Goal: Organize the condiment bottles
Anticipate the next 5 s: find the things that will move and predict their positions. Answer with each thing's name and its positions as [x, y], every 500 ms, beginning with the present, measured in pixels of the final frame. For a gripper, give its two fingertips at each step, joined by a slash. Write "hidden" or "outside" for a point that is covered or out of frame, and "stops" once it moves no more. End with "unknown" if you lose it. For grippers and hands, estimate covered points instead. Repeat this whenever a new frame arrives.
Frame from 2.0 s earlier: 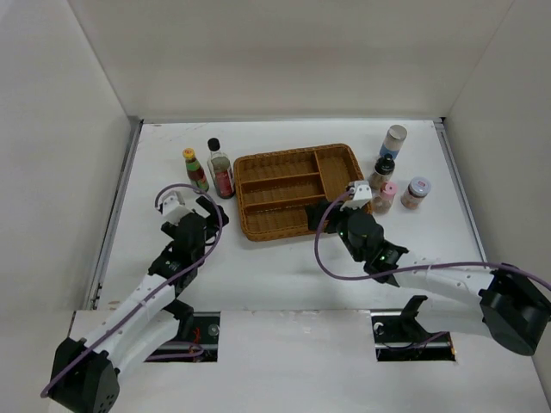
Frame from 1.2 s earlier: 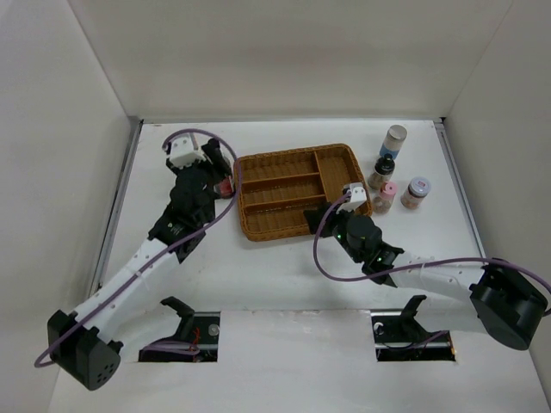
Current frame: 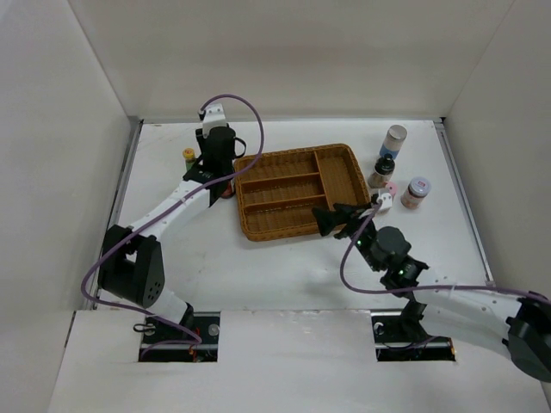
tall clear bottle with red label: [220, 169] hidden [282, 143] [306, 136] [307, 139] [306, 146] stops
robot's left gripper: [212, 144]/[222, 143] [214, 103]/[225, 102] [272, 89]/[283, 89] [300, 108]/[309, 109] [302, 108]/[312, 109] [305, 121]/[314, 122] [295, 132]/[320, 134] [221, 130]/[252, 123] [183, 158]/[206, 149] [182, 160]/[199, 153] [184, 155]/[193, 151]
robot's right gripper: [313, 207]/[333, 203] [340, 193]/[359, 196] [346, 193]/[364, 199] [346, 193]/[364, 200] [346, 193]/[365, 200] [346, 193]/[365, 200] [346, 193]/[365, 200] [344, 195]/[364, 202] [340, 198]/[361, 205] [338, 200]/[359, 207] [336, 201]/[357, 207]

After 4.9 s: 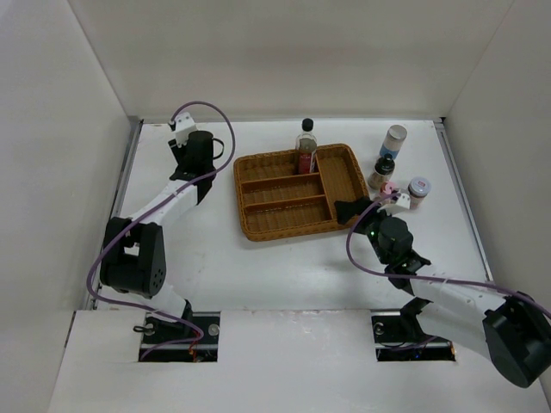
robot's left gripper: [184, 155]/[193, 151] [196, 147]/[206, 144] [242, 121]/[252, 120] [250, 131]/[260, 131] [247, 146]/[262, 145] [228, 142]/[261, 137] [192, 207]/[219, 192] [198, 221]/[222, 207] [204, 222]/[228, 209] stops
robot's right gripper: [336, 201]/[357, 208] [335, 202]/[356, 209] [335, 202]/[356, 208] [335, 202]/[356, 208] [334, 202]/[355, 209] [335, 202]/[355, 207] [338, 193]/[342, 194] [382, 129]/[410, 142] [384, 129]/[411, 138] [388, 133]/[413, 142] [390, 131]/[408, 137]

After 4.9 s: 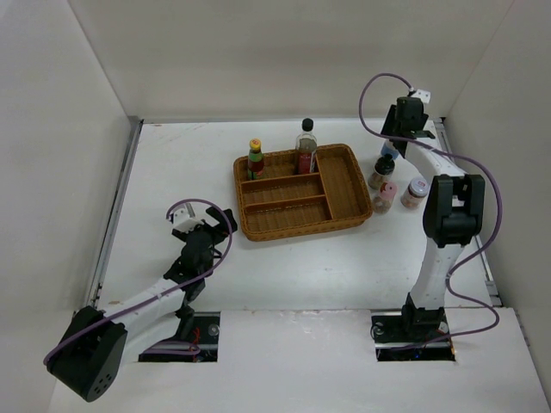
silver-lidded shaker with blue label: [392, 144] [371, 120] [342, 135] [337, 146] [335, 151] stops
black-capped spice jar: [381, 172] [381, 172] [381, 172] hidden hidden [381, 172] [381, 172] [381, 172] [370, 145] [343, 168] [339, 171]
robot's right gripper: [390, 131]/[408, 137] [377, 106]/[397, 110] [339, 120]/[358, 122] [334, 138]/[352, 140] [326, 135]/[349, 138] [346, 130]/[372, 136] [375, 154]/[401, 164] [375, 161]/[393, 167] [372, 134]/[391, 141] [338, 156]/[357, 159] [333, 161]/[353, 164]

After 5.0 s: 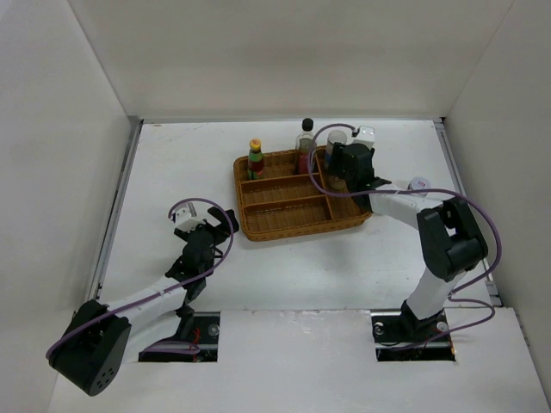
pink-capped spice jar: hidden hidden [385, 197] [383, 196] [383, 195] [383, 195] [382, 193] hidden [343, 188] stops
robot's right gripper: [332, 161]/[352, 163] [335, 158]/[361, 162] [378, 174]/[405, 185] [380, 188]/[396, 195] [384, 169]/[401, 176] [384, 170]/[409, 181] [379, 182]/[394, 188] [359, 162]/[375, 167] [337, 176]/[352, 179] [338, 176]/[353, 178] [341, 169]/[366, 173]

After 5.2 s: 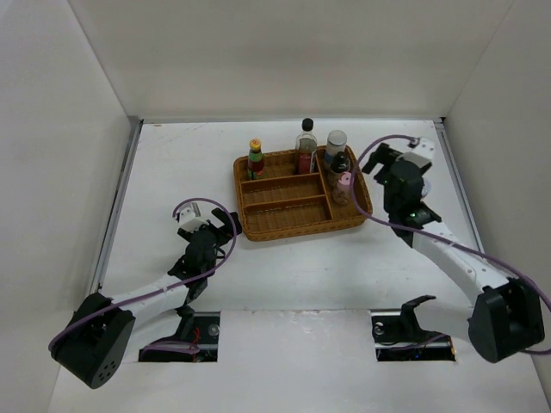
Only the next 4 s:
short white-lidded jar: [415, 193] [415, 193] [415, 193] hidden [361, 196] [352, 202] stops
robot's right gripper: [373, 153]/[400, 164] [415, 177]/[440, 193] [410, 180]/[428, 190] [396, 176]/[416, 185] [353, 182]/[374, 187] [346, 195]/[366, 199] [342, 189]/[369, 194] [394, 181]/[413, 200] [400, 199]/[412, 221]

